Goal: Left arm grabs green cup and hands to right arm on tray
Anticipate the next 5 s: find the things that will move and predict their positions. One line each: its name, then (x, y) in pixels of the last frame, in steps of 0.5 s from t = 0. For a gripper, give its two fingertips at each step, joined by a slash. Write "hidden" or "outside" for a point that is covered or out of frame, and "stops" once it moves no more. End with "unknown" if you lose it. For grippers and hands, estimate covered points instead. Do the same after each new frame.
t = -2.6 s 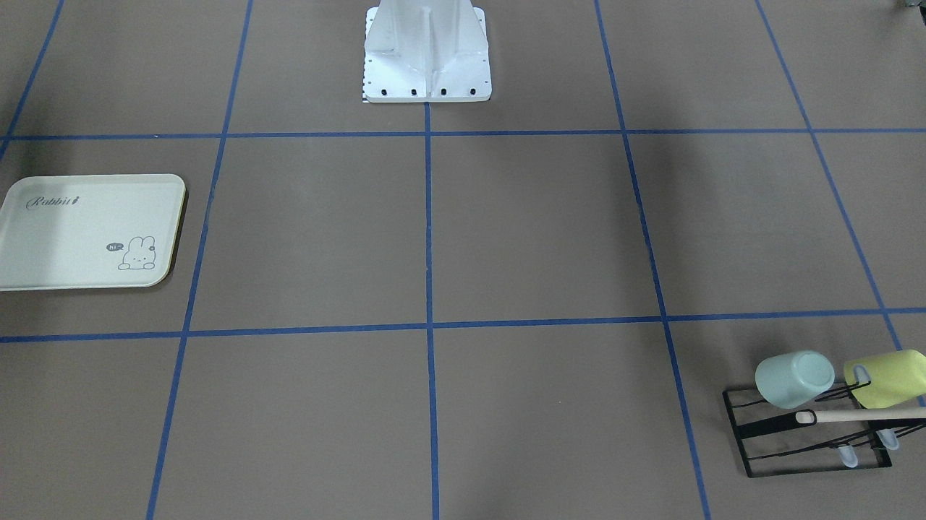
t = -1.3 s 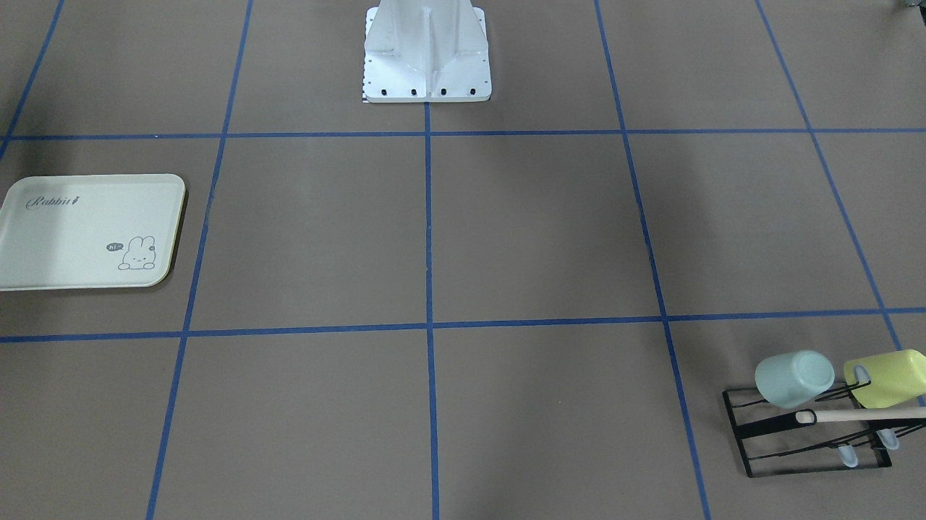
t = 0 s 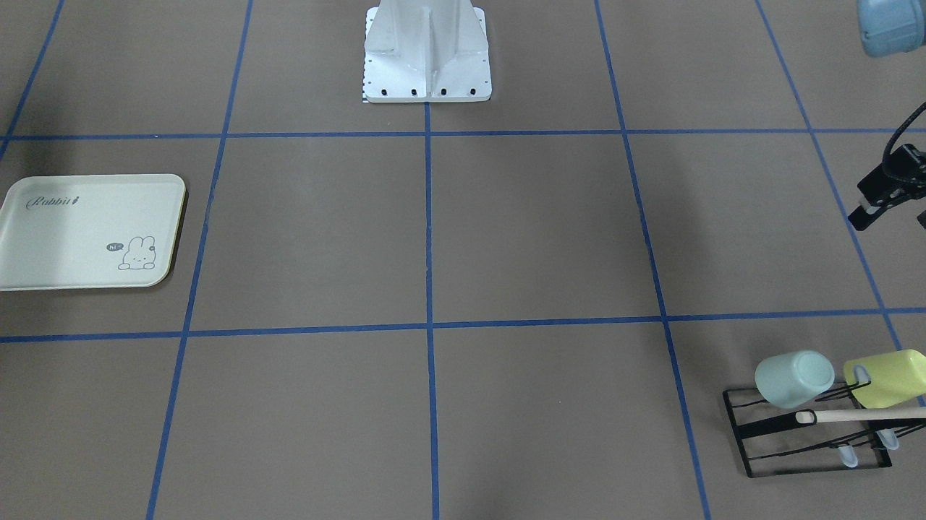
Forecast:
pale green cup: (794, 378) (794, 378) (794, 378) (794, 378) (794, 378) (794, 378) (796, 378) (800, 376) (813, 355) (826, 333) (823, 315)
robot's left gripper: (920, 228)/(855, 226) (894, 281)/(835, 291) (855, 332)/(802, 348) (822, 355)/(770, 369) (819, 359)/(767, 373) (825, 366)/(773, 382) (835, 372)/(784, 387) (831, 378)/(791, 390) (861, 380)/(821, 390) (869, 352)/(826, 363) (873, 304)/(827, 316)

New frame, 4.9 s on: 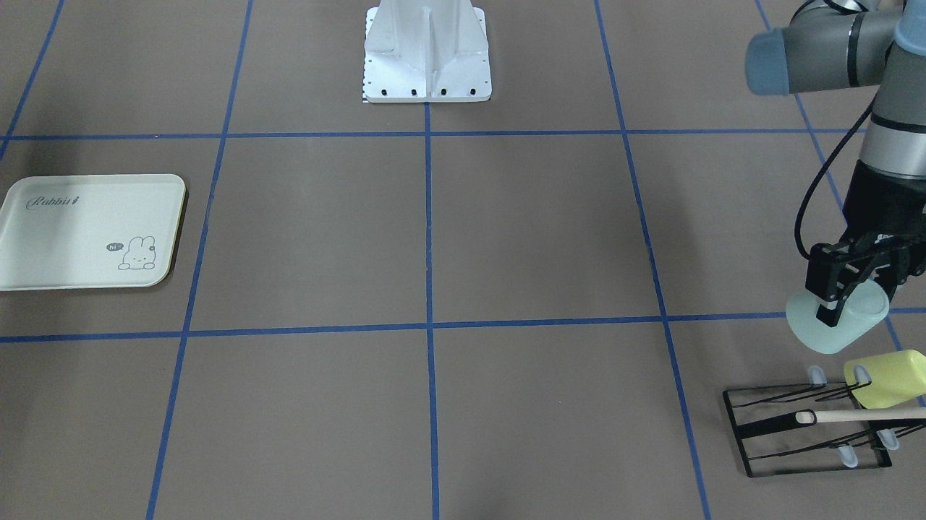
pale green cup: (836, 316) (779, 310) (698, 293) (583, 240) (508, 171) (434, 102) (396, 73) (389, 76) (382, 79) (375, 78) (370, 78)
robot's left gripper: (873, 312)/(828, 324) (859, 298)/(816, 312) (728, 289)/(695, 304) (584, 226)/(562, 237) (478, 127)/(460, 136) (431, 80)/(415, 90) (426, 75)/(412, 87) (419, 81)/(405, 93) (408, 82)/(392, 95) (401, 81)/(385, 94) (395, 80)/(378, 94)
robot's right gripper: outside (8, 335)/outside (174, 312)/(135, 324) (252, 235)/(237, 261) (311, 162)/(307, 201) (339, 107)/(343, 156) (337, 80)/(348, 132) (343, 75)/(354, 126) (347, 77)/(357, 127) stops

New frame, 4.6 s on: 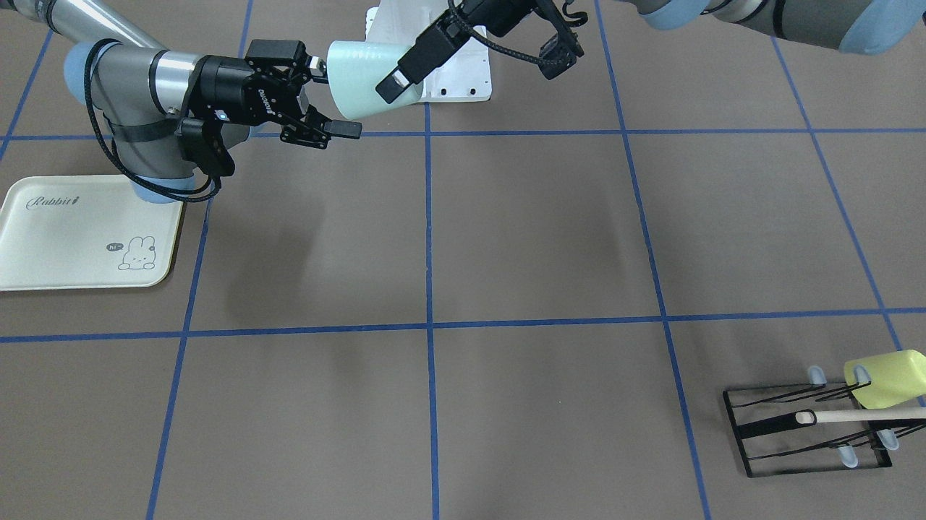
pale green cup: (373, 78) (369, 78) (364, 78) (364, 82) (365, 87) (365, 86) (366, 86) (366, 86) (361, 94) (343, 140) (314, 195)
robot's left gripper: (399, 81)/(383, 94) (393, 79)/(377, 93) (390, 81)/(373, 96) (390, 85)/(373, 99) (391, 88)/(374, 104) (391, 90)/(374, 105) (391, 91)/(374, 106) (392, 96)/(373, 113) (397, 97)/(373, 117) stops
robot's right gripper: (350, 78)/(360, 128) (351, 80)/(361, 128) (356, 86)/(365, 125) (358, 89)/(366, 124) (359, 93)/(366, 123) (360, 96)/(366, 122) (363, 103)/(367, 118) (366, 110)/(367, 112) (364, 114)/(364, 116) (349, 143)/(350, 145) (310, 216)/(310, 218)

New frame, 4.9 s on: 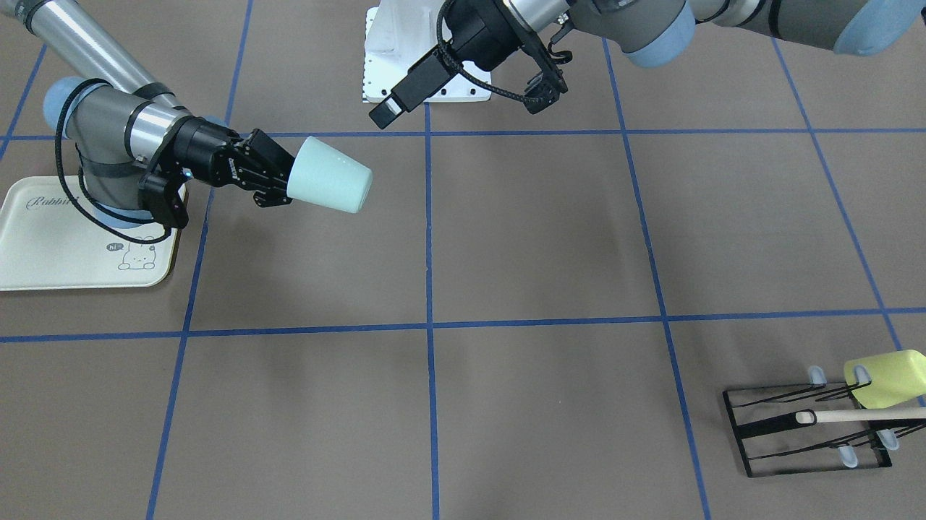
pale green cup: (328, 176) (265, 250) (191, 281) (121, 305) (81, 283) (41, 261) (36, 246) (38, 233) (43, 225) (52, 221) (58, 218)
robot's left gripper: (400, 100)/(376, 119) (412, 114)/(380, 123) (492, 168)/(444, 164) (651, 211)/(583, 211) (793, 239)/(714, 256) (827, 255)/(747, 274) (839, 244)/(763, 259) (873, 231)/(797, 237) (912, 228)/(831, 230) outside/(849, 225) outside/(851, 223)
robot's right gripper: (324, 196)/(324, 197) (253, 266)/(252, 267) (166, 300)/(164, 301) (106, 321)/(104, 323) (38, 330)/(36, 331) (7, 275)/(4, 275) (17, 243)/(14, 244) (16, 238)/(14, 239) (13, 228)/(11, 229) (27, 225)/(25, 225) (45, 226)/(30, 232)

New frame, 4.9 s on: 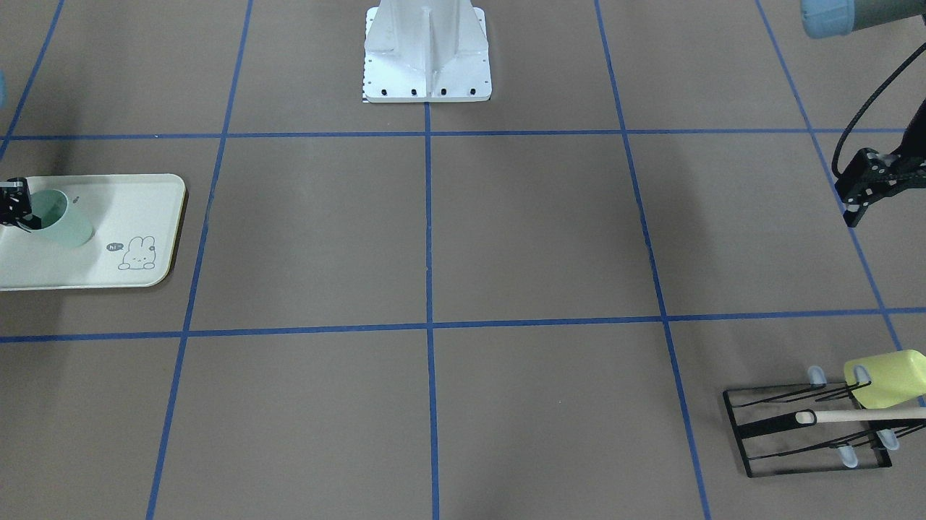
robot's left gripper: outside/(851, 223) outside/(851, 223) outside/(870, 213) outside/(909, 177) outside outside outside outside outside stops
robot's right gripper: (39, 227)/(32, 230) (52, 214)/(12, 230) (25, 203)/outside outside outside outside stops

